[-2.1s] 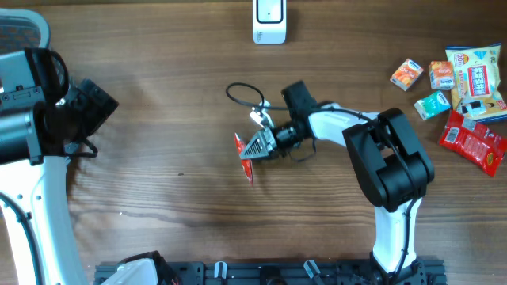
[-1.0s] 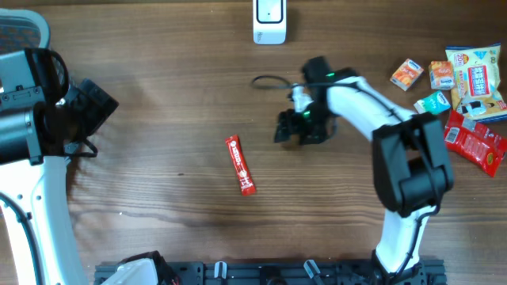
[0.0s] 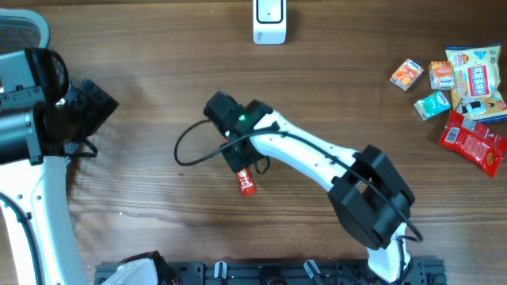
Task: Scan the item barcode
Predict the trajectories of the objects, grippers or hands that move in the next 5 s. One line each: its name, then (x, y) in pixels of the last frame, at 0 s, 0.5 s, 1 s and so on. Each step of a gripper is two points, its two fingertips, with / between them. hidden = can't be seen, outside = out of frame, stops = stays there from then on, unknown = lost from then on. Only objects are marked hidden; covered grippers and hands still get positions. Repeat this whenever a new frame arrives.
red stick sachet: (240, 165) (240, 165) (240, 165) (244, 156) hidden hidden hidden hidden hidden (471, 90) (471, 96)
robot's right gripper: (236, 164)/(250, 156) (229, 179)/(243, 170) (235, 177)/(248, 169) (243, 170)/(243, 170) (250, 85)/(250, 85) (269, 2)/(270, 2) outside (306, 7)/(306, 7) (450, 58)/(450, 58) (460, 68)/(479, 99) (476, 49)/(501, 87)

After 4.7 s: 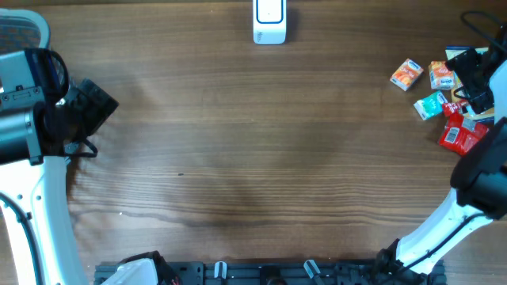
robot's right gripper: (456, 68)/(476, 100) (449, 57)/(481, 93) (391, 117)/(432, 142) (387, 117)/(427, 142) (384, 117)/(424, 141) (388, 114)/(430, 133) (371, 134)/(412, 142) (346, 155)/(383, 147) (349, 158)/(387, 149) (349, 152)/(387, 143) (350, 151)/(392, 141)

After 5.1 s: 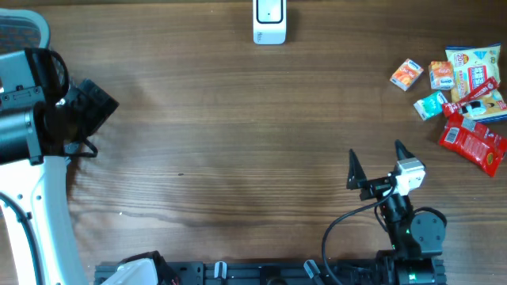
robot's left gripper: (71, 141)/(104, 104) (71, 141)/(104, 104) (71, 141)/(104, 104) (71, 141)/(104, 104) (71, 141)/(104, 104) (71, 141)/(104, 104) (71, 141)/(104, 104) (72, 146)/(106, 109) (70, 146)/(108, 112) (104, 151)/(144, 133) (118, 162)/(161, 155)
robot's right gripper: (353, 150)/(396, 141) (368, 145)/(412, 142) stops

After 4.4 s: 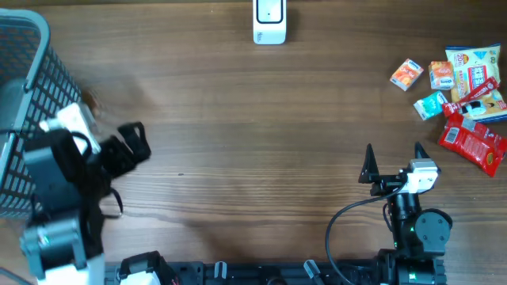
robot's left gripper: (99, 146)/(139, 127) (117, 162)/(159, 154) (121, 166)/(163, 159) (126, 163)/(167, 159) (123, 150)/(166, 150) (123, 145)/(166, 146) (124, 145)/(166, 145) (130, 152)/(170, 150) (128, 153)/(168, 149) (126, 152)/(169, 150) (119, 154)/(163, 150)

